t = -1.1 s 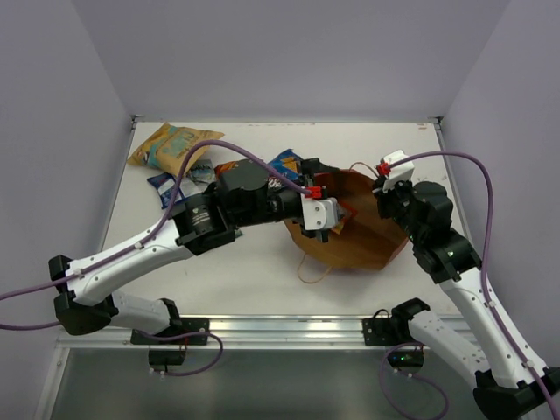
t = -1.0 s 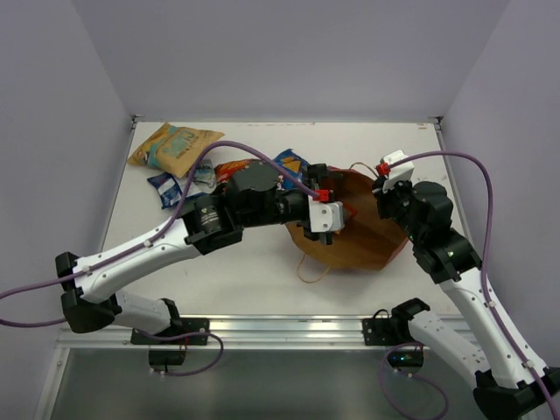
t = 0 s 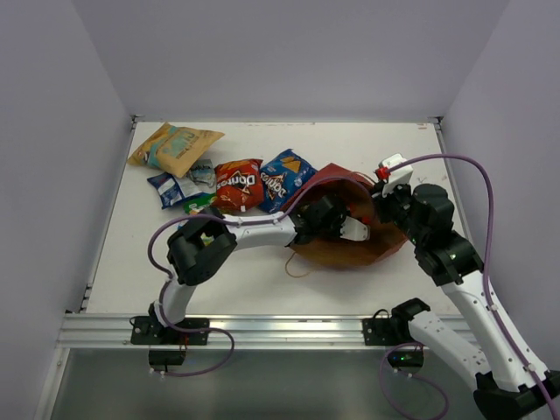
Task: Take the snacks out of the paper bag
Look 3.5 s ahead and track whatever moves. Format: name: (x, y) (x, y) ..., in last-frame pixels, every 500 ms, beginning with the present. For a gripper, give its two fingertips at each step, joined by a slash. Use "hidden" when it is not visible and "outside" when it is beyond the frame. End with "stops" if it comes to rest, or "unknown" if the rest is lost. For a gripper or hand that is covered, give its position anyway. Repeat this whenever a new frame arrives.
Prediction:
red paper bag: (346, 218) (350, 215) (355, 203) (360, 191) (370, 174) (383, 164) stops
robot's left gripper: (332, 215)/(332, 221) (335, 184)/(335, 184) (264, 166)/(264, 166) (262, 218)/(282, 242) (236, 161)/(271, 177) (193, 160)/(231, 167) (170, 148)/(209, 150) (85, 142)/(134, 135)
robot's right gripper: (373, 190)/(373, 190) (378, 187)/(378, 187) (388, 182)/(388, 182) (401, 174)/(401, 174) (406, 146)/(406, 146) (413, 148)/(414, 148) (409, 144)/(441, 152) (472, 171)/(527, 177)

